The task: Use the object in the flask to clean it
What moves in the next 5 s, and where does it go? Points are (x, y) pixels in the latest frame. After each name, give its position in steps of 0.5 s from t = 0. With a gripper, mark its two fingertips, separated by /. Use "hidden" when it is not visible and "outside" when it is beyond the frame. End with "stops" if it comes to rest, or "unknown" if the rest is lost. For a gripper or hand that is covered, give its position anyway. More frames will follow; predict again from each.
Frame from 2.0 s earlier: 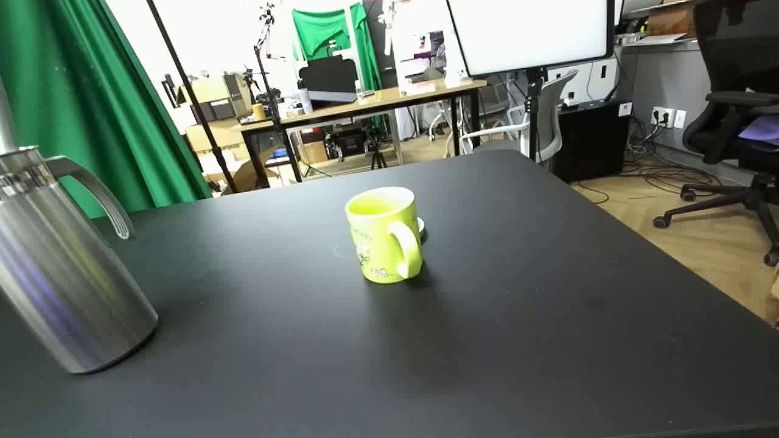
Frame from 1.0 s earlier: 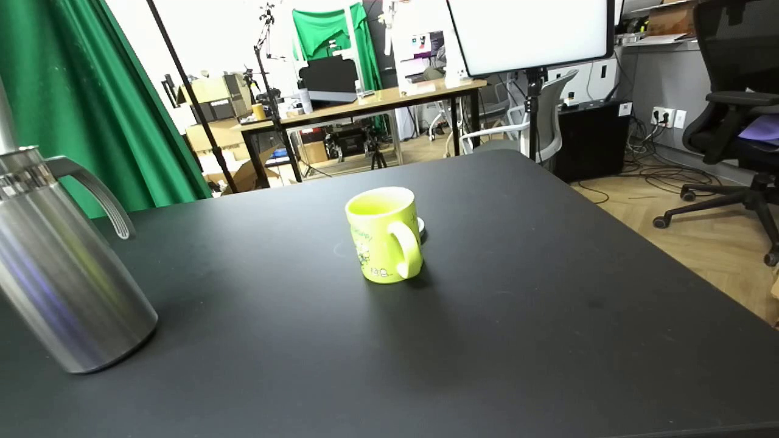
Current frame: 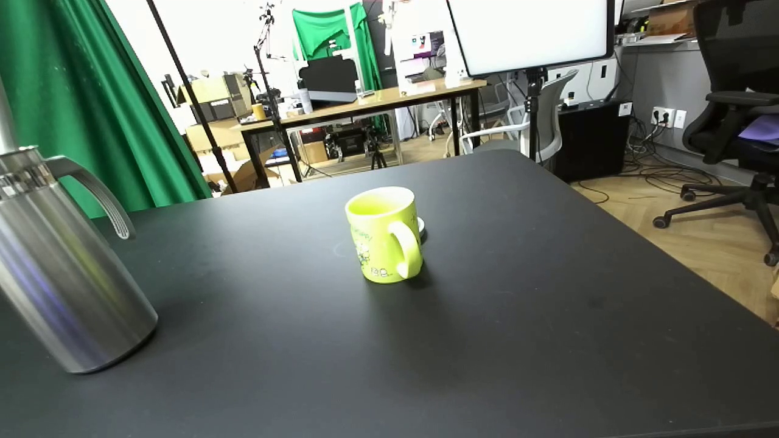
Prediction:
black robot gripper: outside outside (45, 30)/(0, 46) (46, 30)/(0, 46) (67, 55)/(0, 70) (64, 83)/(0, 99) (61, 90)/(0, 106) (50, 101)/(0, 116) (23, 105)/(0, 114) (10, 105)/(0, 108) outside

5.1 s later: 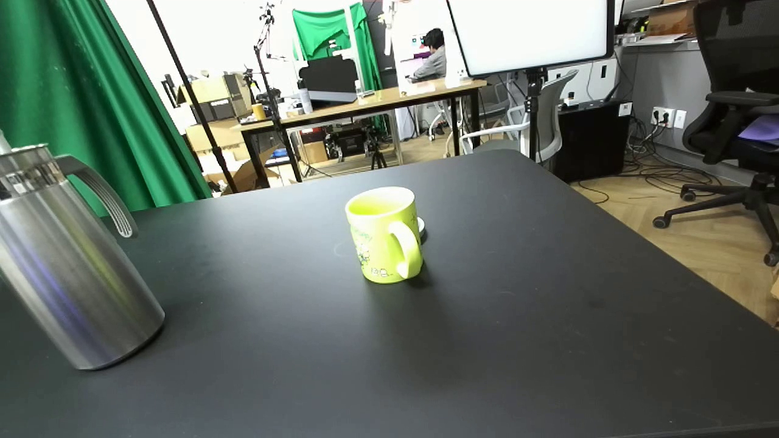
stainless steel flask: (68, 259) (74, 252) (74, 252) (73, 254) (73, 254) (73, 254) (76, 253) stops
gray and white bottle brush: (16, 173) (14, 178) (12, 183) (19, 180) (12, 181) (11, 179) (14, 175) (16, 172) (20, 168) (32, 159) (33, 177)
black robot gripper: outside outside (0, 123)/(0, 127) (5, 114)/(0, 119) outside outside outside outside (1, 94)/(0, 99) outside outside

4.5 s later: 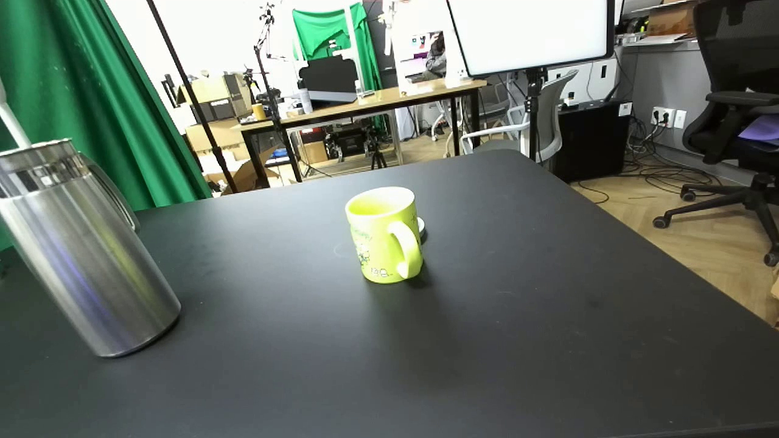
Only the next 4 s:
gray and white bottle brush: (33, 158) (33, 178) (32, 187) (30, 179) (28, 175) (31, 179) (30, 153) (33, 168) (27, 178)
black robot gripper: outside outside (23, 122)/(7, 125) outside outside (20, 107)/(5, 111) (11, 73)/(0, 78) outside outside

